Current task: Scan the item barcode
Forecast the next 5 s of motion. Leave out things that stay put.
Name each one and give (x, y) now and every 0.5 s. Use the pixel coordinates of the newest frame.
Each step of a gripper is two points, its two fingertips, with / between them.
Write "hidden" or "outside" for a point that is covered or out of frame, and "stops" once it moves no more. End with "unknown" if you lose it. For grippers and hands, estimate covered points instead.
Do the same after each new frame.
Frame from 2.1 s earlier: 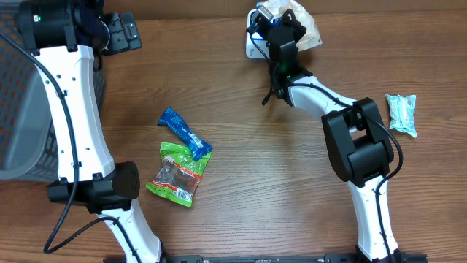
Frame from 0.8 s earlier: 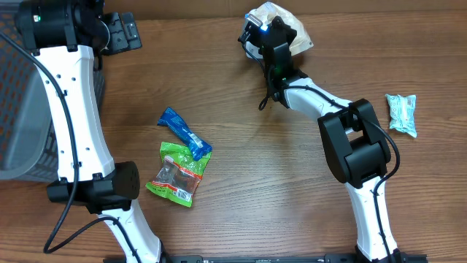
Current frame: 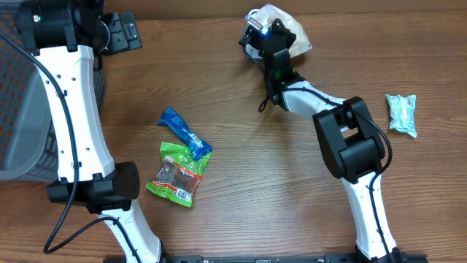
beige and brown snack pouch: (282, 31) (287, 36) (282, 34) (272, 25) (375, 68) (406, 110) (417, 130) (429, 147) (434, 157) stops
dark blue snack packet: (185, 134) (185, 134) (185, 134) (185, 134) (185, 134) (185, 134) (185, 134) (185, 134) (185, 134) (185, 134) (208, 133)
robot's right gripper: (280, 22)/(280, 22) (283, 29)/(283, 29) (278, 31)/(278, 31) (260, 16)/(260, 16) (402, 56)/(402, 56) (420, 102)/(428, 112) (405, 82)/(427, 105) (386, 62)/(410, 81) (221, 95)/(248, 87) (183, 142)/(205, 134) (213, 145)/(218, 145)

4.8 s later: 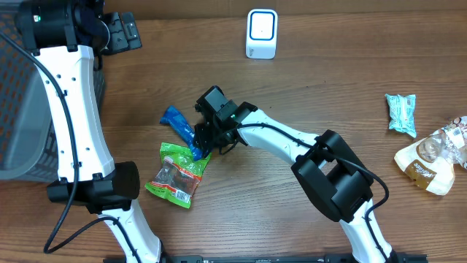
dark blue snack packet: (185, 133) (227, 132) (247, 129) (267, 126) (287, 119) (287, 119) (294, 115) (299, 112) (299, 112) (296, 112) (291, 111)
robot's right gripper: (198, 144)/(205, 143) (261, 139)/(275, 135) (223, 90)/(237, 88) (237, 134)/(252, 136) (261, 115)/(278, 116) (252, 111)/(262, 115) (278, 123)/(289, 127) (305, 93)/(325, 97) (291, 120)/(309, 121) (285, 126)/(293, 126) (292, 137)/(292, 137)

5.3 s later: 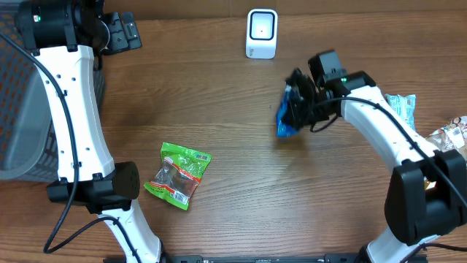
dark blue snack packet: (287, 110) (273, 71) (269, 42) (279, 16) (287, 8) (293, 5) (278, 7) (268, 10) (276, 15) (280, 8) (365, 37)
robot's right gripper: (285, 121)/(286, 121) (276, 87)/(277, 87) (271, 70)/(272, 69) (287, 46)/(288, 45) (301, 28)/(301, 27) (307, 1)/(308, 0) (295, 9)/(296, 8) (292, 19)/(292, 18) (297, 23)/(298, 23) (297, 7)/(298, 7) (409, 34)/(410, 34)

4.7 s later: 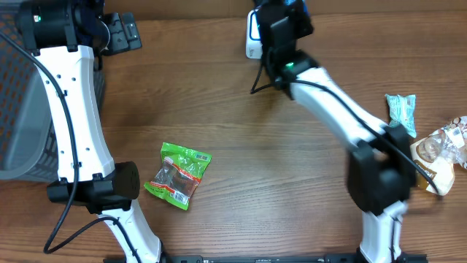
dark blue snack packet: (283, 4) (419, 58) (425, 78) (431, 97) (433, 104) stops
green snack bag: (178, 175) (178, 175) (178, 175) (178, 175) (178, 175) (179, 175) (206, 163) (251, 143) (275, 134) (268, 139) (261, 145)
robot's right gripper: (305, 5)/(306, 4) (435, 80)/(436, 80) (406, 86)/(433, 110) (264, 61)/(291, 67) (184, 148)/(208, 148) (169, 172)/(185, 167) (220, 139)/(236, 143) (272, 114)/(300, 115) (274, 125)/(291, 104) (274, 134)/(283, 130) (257, 132)/(284, 125)

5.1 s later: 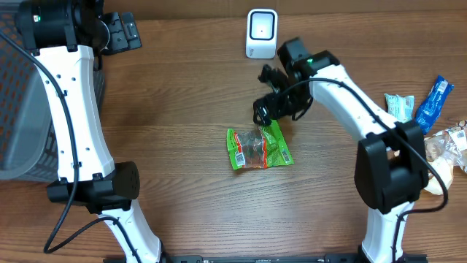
green snack bag: (259, 146) (259, 148) (272, 137) (276, 139) (269, 144) (272, 147) (271, 149) (269, 153) (275, 149) (277, 147) (279, 126)
robot's right gripper: (255, 122)/(280, 110) (254, 138)/(260, 127) (286, 126)/(286, 126) (281, 123)/(304, 123) (267, 140)/(268, 139) (273, 127)/(287, 127) (275, 146)/(291, 146) (278, 157)/(278, 157) (285, 137)/(305, 136) (279, 149)/(288, 151) (284, 113)/(284, 113)

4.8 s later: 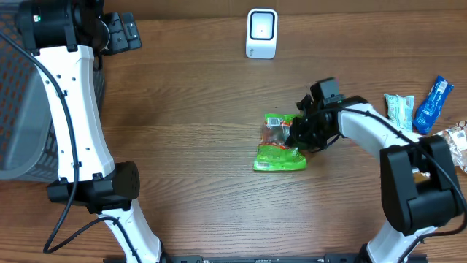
green snack bag: (281, 142) (276, 101) (292, 47) (299, 26) (288, 29) (281, 21) (278, 15) (277, 17) (284, 14) (325, 20) (368, 48)
robot's right gripper: (287, 144)/(287, 144) (281, 101)/(281, 101) (301, 72)/(301, 72) (311, 31)/(311, 31) (291, 28)/(291, 28) (276, 26)/(276, 26) outside (281, 9)/(281, 9) (284, 6)/(284, 6) outside (347, 67)/(347, 67)

